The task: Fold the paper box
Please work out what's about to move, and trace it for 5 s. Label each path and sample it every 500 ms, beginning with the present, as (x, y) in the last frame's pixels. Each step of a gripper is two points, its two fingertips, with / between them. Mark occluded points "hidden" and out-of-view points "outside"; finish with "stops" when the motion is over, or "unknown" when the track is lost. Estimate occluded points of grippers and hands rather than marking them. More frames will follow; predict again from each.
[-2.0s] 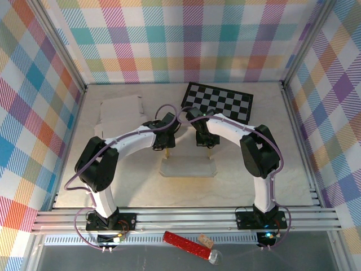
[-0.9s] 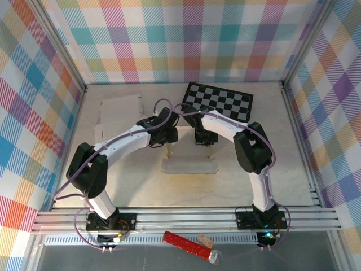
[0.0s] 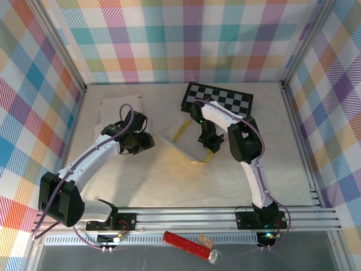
robot's left gripper: (142, 148)/(150, 144) (151, 154)/(157, 152) (157, 151)/(162, 149) (160, 143)/(165, 140) (163, 140)/(168, 136) (163, 141)/(168, 137) (149, 139)/(156, 135) (141, 144)/(149, 140) (134, 150)/(142, 146) stops
robot's right gripper: (214, 154)/(215, 154) (203, 168)/(203, 168) (196, 158)/(202, 167) (181, 131)/(193, 136) (165, 134)/(176, 134) (165, 133)/(168, 133) (161, 129)/(162, 129) (171, 114)/(178, 118) (164, 132)/(177, 131) (165, 134)/(171, 133) (168, 132)/(169, 132)

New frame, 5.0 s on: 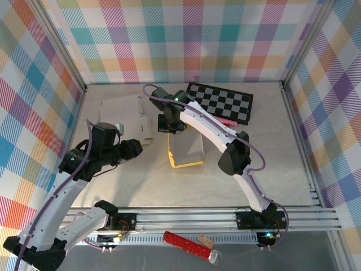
yellow paper box: (186, 145) (188, 147) (198, 144) (198, 148) (197, 147) (197, 147) (197, 146) (197, 146) (197, 145) stops
robot's left gripper: (132, 151)/(140, 147) (133, 153)/(142, 149) (135, 156)/(143, 153) (138, 156)/(145, 153) (140, 155)/(148, 152) (149, 140)/(159, 138) (164, 133)/(174, 134) (168, 131)/(176, 131) (174, 131)/(178, 132) (174, 131)/(176, 132) (173, 129)/(175, 129)
robot's right gripper: (168, 131)/(169, 131) (184, 123)/(185, 123) (201, 121)/(202, 121) (201, 125)/(201, 126) (200, 115)/(205, 126) (220, 111)/(234, 114) (218, 128)/(228, 125) (216, 125)/(221, 123) (218, 124)/(220, 123) stops

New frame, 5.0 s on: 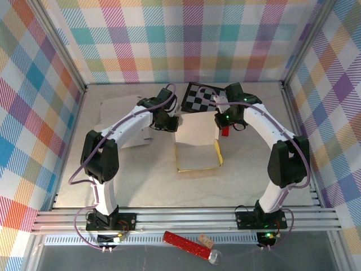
yellow paper box: (197, 142) (194, 139) (193, 137) (192, 136) (192, 140) (195, 145) (196, 144) (195, 144) (195, 144) (194, 146) (193, 148)
robot's left gripper: (173, 129)/(175, 129) (173, 127)/(173, 127) (170, 118)/(170, 118) (169, 123)/(169, 123) (170, 128)/(170, 128) (172, 131)/(172, 131) stops
robot's right gripper: (218, 123)/(218, 123) (216, 122)/(216, 122) (213, 119)/(213, 119) (210, 123)/(210, 123) (211, 127)/(211, 127) (211, 138)/(220, 140) (216, 140)/(223, 149) (219, 114)/(224, 125) (213, 115)/(220, 122) (210, 128)/(215, 134) (210, 132)/(213, 137)

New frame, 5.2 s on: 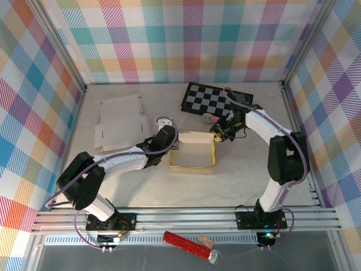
robot's left gripper: (172, 134)/(172, 134) (171, 138)/(171, 138) (170, 142)/(172, 142) (168, 151)/(176, 150) (167, 158)/(179, 157) (164, 171)/(178, 171) (174, 164)/(183, 164) (153, 128)/(163, 123) (164, 143)/(171, 139) (168, 147)/(171, 145) (167, 153)/(171, 151)
robot's right gripper: (210, 135)/(213, 138) (209, 137)/(211, 140) (209, 142)/(212, 145) (207, 144)/(209, 146) (207, 147)/(210, 149) (207, 147)/(210, 149) (208, 144)/(211, 146) (208, 145)/(211, 147) (208, 146)/(211, 148) (208, 147)/(211, 149) (207, 148)/(214, 152)

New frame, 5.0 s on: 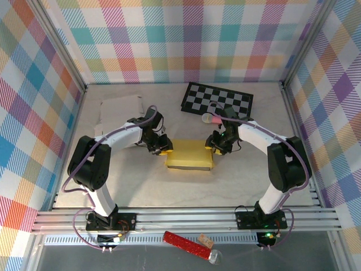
yellow paper box: (190, 155) (190, 155) (190, 155) (190, 156) (190, 156) (191, 156) (190, 155) (187, 151) (185, 147) (188, 147) (190, 149)
robot's left gripper: (167, 153)/(171, 151) (167, 154)/(172, 152) (169, 155)/(172, 154) (167, 157)/(172, 156) (169, 157)/(171, 156) (171, 156)/(171, 156) (168, 157)/(169, 157) (166, 156)/(166, 156) (164, 154)/(168, 151) (171, 141)/(177, 144) (176, 150)/(181, 161)
robot's right gripper: (207, 148)/(213, 152) (206, 151)/(214, 155) (206, 153)/(211, 155) (207, 154)/(211, 156) (207, 155)/(210, 156) (205, 154)/(215, 157) (199, 149)/(211, 154) (195, 145)/(204, 152) (194, 143)/(199, 148) (198, 141)/(201, 146) (201, 140)/(203, 146)

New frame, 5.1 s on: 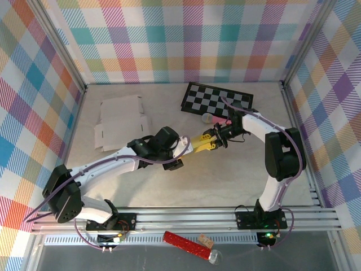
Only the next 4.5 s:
yellow paper box: (191, 149) (192, 152) (192, 159) (193, 154) (192, 151) stops
robot's left gripper: (176, 150)/(181, 162) (179, 150)/(182, 161) (186, 155)/(188, 164) (187, 151)/(189, 159) (186, 148)/(189, 155) stops
robot's right gripper: (201, 141)/(204, 147) (201, 144)/(205, 152) (204, 156)/(209, 168) (215, 139)/(221, 154) (216, 146)/(224, 156) (213, 143)/(220, 152) (212, 143)/(219, 151) (212, 140)/(220, 147) (225, 128)/(233, 128) (216, 128)/(221, 123)

